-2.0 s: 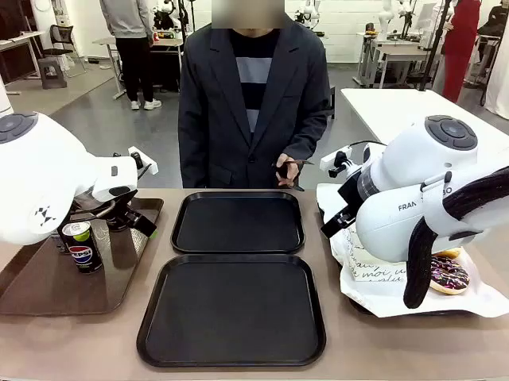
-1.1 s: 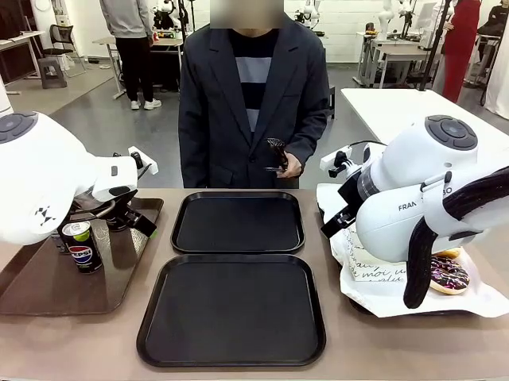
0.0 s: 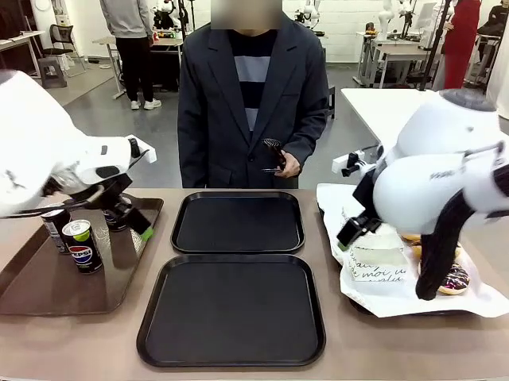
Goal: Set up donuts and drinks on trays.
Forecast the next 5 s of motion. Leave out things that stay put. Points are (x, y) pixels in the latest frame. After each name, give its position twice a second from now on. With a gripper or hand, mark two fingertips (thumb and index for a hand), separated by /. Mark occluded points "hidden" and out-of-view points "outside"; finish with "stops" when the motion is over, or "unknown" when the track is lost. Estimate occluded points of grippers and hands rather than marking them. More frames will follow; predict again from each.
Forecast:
red glazed donut: hidden (403, 215) (403, 215) (403, 215) (403, 215) (403, 215) (403, 215) (403, 215) (403, 214) (404, 190) (394, 167)
metal tongs: (275, 158) (275, 158) (276, 159) (275, 159) (275, 159) (289, 158) (356, 157) (400, 169) (408, 180) (407, 174) (386, 164)
hand on the left: outside outside outside outside outside outside outside outside outside (243, 168)/(240, 175) (297, 185)/(300, 192)
hand on the right: (282, 153)/(275, 173) (282, 152)/(277, 173) (283, 153)/(278, 174) (282, 153)/(277, 174) (282, 153)/(276, 174) (293, 152)/(289, 171) (348, 150)/(359, 162) (387, 158)/(404, 165) (402, 171)/(418, 176) (400, 168)/(414, 170) (376, 161)/(389, 163)
robot's left gripper: (147, 235)/(122, 217) (90, 263)/(65, 241) (95, 260)/(70, 240) (52, 200)/(50, 212) outside outside outside outside outside (12, 161)/outside (83, 207)/(37, 212)
robot's right gripper: (370, 231)/(342, 247) (420, 249)/(390, 265) (416, 250)/(387, 258) (469, 225)/(471, 197) (506, 225)/outside outside outside stops

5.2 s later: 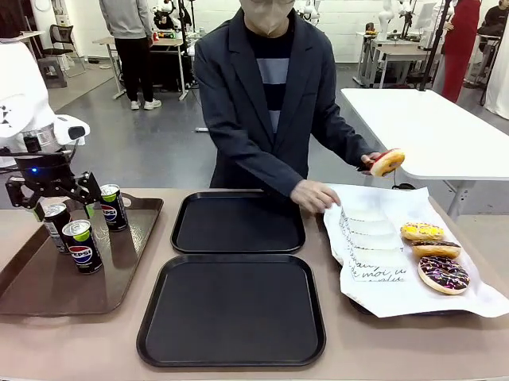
red glazed donut: (387, 162) (378, 152) (308, 138) (239, 154) (241, 170) (255, 199) (271, 226) stops
white paper holder with script: (365, 218) (352, 206) (254, 174) (236, 173) (242, 180) (257, 208) (271, 232) stops
metal tongs: (375, 163) (369, 155) (324, 148) (282, 152) (296, 151) (323, 144) (325, 143) (308, 147) (290, 146) (296, 147) (326, 156)
hand on the left: (334, 196)/(340, 204) (332, 194)/(336, 207) (238, 160)/(241, 175) (221, 160)/(221, 171) (224, 167)/(227, 177) (237, 194)/(242, 206) (245, 206)/(245, 221) outside outside outside outside
hand on the right: (363, 160)/(376, 163) (359, 152)/(370, 158) (332, 146)/(334, 158) (293, 148)/(290, 156) (300, 147)/(300, 160) (316, 144)/(319, 161) (317, 143)/(321, 159) (302, 148)/(306, 164) (286, 150)/(286, 164) (291, 151)/(296, 165) (320, 156)/(330, 167)
robot's left gripper: (88, 216)/(43, 218) (88, 216)/(43, 220) (97, 219)/(53, 221) (108, 225)/(66, 226) (106, 222)/(63, 224) (105, 222)/(62, 223) (105, 224)/(62, 225) (101, 228)/(58, 229) (96, 231)/(52, 234) (95, 236)/(61, 238) (86, 238)/(71, 239)

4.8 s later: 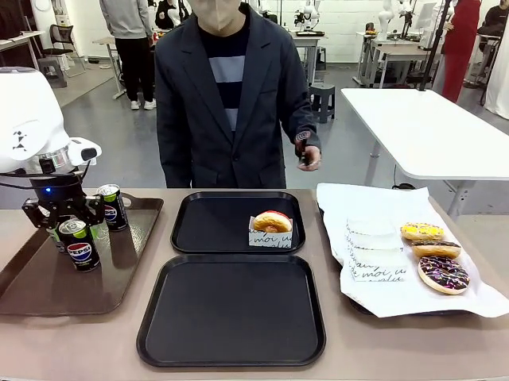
yellow glazed donut: (422, 233) (422, 233) (422, 233) (422, 234) (419, 232) (416, 217) (403, 180) (391, 162) (380, 155) (352, 144) (292, 140)
black Pepsi can: (80, 245) (74, 231) (56, 200) (72, 195) (139, 179) (182, 199) (189, 212) (186, 214) stops
white paper holder with script: (370, 233) (370, 233) (370, 233) (370, 233) (370, 233) (370, 233) (370, 233) (368, 231) (352, 217) (312, 177) (268, 174)
metal tongs: (303, 148) (365, 170) (425, 193) (431, 201) (425, 202) (422, 191) (404, 168) (391, 155) (382, 150) (363, 143) (317, 141)
hand on the left: outside outside outside outside outside (233, 169)/(232, 178) (296, 184)/(299, 193) (342, 206)/(352, 217) (337, 200)/(336, 216) (300, 161)/(299, 177) (255, 158)/(254, 171)
hand on the right: (298, 152)/(307, 166) (356, 164)/(369, 170) (412, 178)/(431, 182) (419, 187)/(439, 192) (418, 192)/(436, 196) (414, 182)/(431, 184) (395, 161)/(411, 163) (381, 148)/(397, 152) (376, 144)/(390, 149) (368, 138)/(373, 150) (328, 138)/(329, 148)
robot's left gripper: (90, 238)/(67, 239) (83, 220)/(67, 221) (67, 191)/(36, 194) (86, 184)/(56, 185) (155, 169)/(131, 169) (196, 194)/(175, 192) (200, 209)/(179, 205) (198, 209)/(175, 205) (207, 205)/(174, 199) (162, 234)/(123, 222) (107, 260)/(65, 249)

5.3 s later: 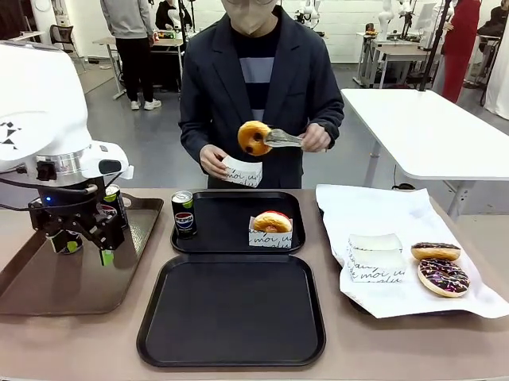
yellow glazed donut: (255, 138) (241, 156) (253, 177) (267, 193) (268, 197) (269, 201) stops
white paper holder with script: (241, 171) (241, 171) (255, 185) (269, 200) (269, 203) stops
metal tongs: (289, 141) (280, 146) (304, 141) (326, 134) (315, 134) (304, 135) (297, 136) (302, 140) (323, 148) (343, 152) (351, 153)
hand on the left: (227, 156)/(227, 168) (226, 156)/(227, 167) (238, 171)/(242, 181) (250, 187)/(256, 196) outside outside outside outside (224, 170)/(218, 177) (295, 171)/(300, 181) (351, 217)/(356, 229)
hand on the right: (305, 137)/(303, 148) (293, 141)/(290, 151) (307, 140)/(311, 152) (318, 137)/(328, 152) (307, 137)/(316, 153) (296, 137)/(304, 154) (290, 138)/(297, 156) (294, 142)/(301, 159) (313, 147)/(320, 162) (329, 149)/(339, 163) (336, 147)/(347, 162)
robot's left gripper: (106, 261)/(63, 249) (109, 264)/(67, 252) (77, 225)/(36, 217) (34, 206)/outside (60, 203)/(25, 200) (58, 201)/(23, 198) (68, 205)/(34, 203) (80, 212)/(48, 211) (78, 220)/(44, 220) (71, 230)/(57, 230) (66, 227)/(64, 227)

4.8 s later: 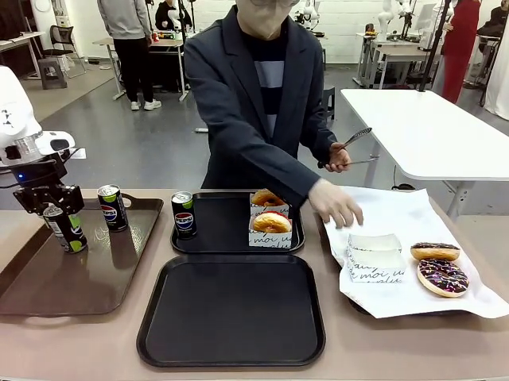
chocolate glazed donut: (435, 252) (435, 252) (435, 252) (435, 252) (434, 233) (377, 200) (284, 167) (253, 166) (270, 221) (275, 287) (275, 312)
black Pepsi can: (65, 229) (64, 230) (30, 239) (6, 237) (32, 231) (75, 228) (120, 231) (163, 236) (149, 262) (51, 294) (0, 307)
white paper holder with script: (375, 248) (370, 239) (289, 167) (225, 152) (225, 157) (230, 164) (237, 170) (250, 180) (268, 235) (273, 298) (272, 320)
metal tongs: (348, 152) (355, 153) (367, 187) (387, 223) (386, 218) (356, 193) (308, 162) (296, 145) (321, 139) (338, 138) (336, 141)
hand on the left: (350, 211)/(361, 223) (353, 225)/(348, 239) (265, 158)/(266, 177) (209, 140)/(207, 156) (209, 143)/(206, 161) (214, 148)/(213, 165) (219, 153)/(220, 167) (231, 164)/(232, 176) (248, 212)/(245, 229) (251, 273)/(248, 296) (249, 252)/(246, 273)
hand on the right: (333, 148)/(344, 163) (340, 145)/(352, 162) (367, 170)/(359, 187) (387, 209)/(371, 224) (382, 206)/(370, 220) (356, 182)/(348, 195) (320, 153)/(315, 165) (313, 141)/(311, 152) (330, 139)/(333, 153) (339, 138)/(346, 154) (335, 140)/(342, 155)
robot's left gripper: (75, 225)/(54, 225) (73, 227)/(52, 227) (32, 241)/(11, 236) (7, 231)/outside (26, 226)/(5, 219) (89, 228)/(72, 220) (130, 234)/(114, 224) (173, 234)/(156, 226) (187, 259)/(171, 250) (3, 319)/outside outside

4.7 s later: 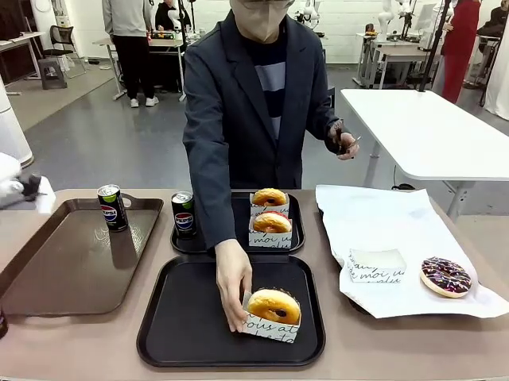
black Pepsi can: (0, 306) (0, 309) (0, 310) (49, 273) (55, 271) (76, 261) (128, 239) (167, 228) (89, 267) (28, 297) (39, 292)
white paper holder with script: (377, 265) (377, 265) (377, 265) (377, 265) (377, 265) (377, 265) (377, 265) (367, 258) (314, 223) (263, 190) (217, 163)
metal tongs: (341, 140) (333, 141) (315, 142) (296, 141) (299, 142) (310, 144) (330, 146) (346, 152) (368, 175) (390, 200) (416, 232)
hand on the left: (248, 294)/(246, 319) (249, 224)/(246, 243) (216, 175)/(209, 183) outside outside (215, 169)/(211, 177) (274, 178)/(281, 189) (340, 241)/(350, 251) (290, 204)/(296, 218) (241, 170)/(243, 186) (200, 145)/(197, 159)
hand on the right: (340, 138)/(348, 154) (331, 141)/(338, 156) (311, 143)/(318, 157) (294, 144)/(301, 157) (297, 145)/(304, 159) (305, 146)/(312, 160) (320, 145)/(329, 160) (335, 146)/(345, 160) (361, 160)/(362, 176) (386, 178)/(380, 194) (410, 216)/(397, 226)
robot's left gripper: outside outside outside (47, 278)/(43, 262) (64, 272)/(58, 256) (64, 272)/(58, 257) (140, 233)/(132, 222) (191, 224)/(181, 214) (68, 286)/(68, 268) (28, 303)/(31, 280) (39, 299)/(40, 278)

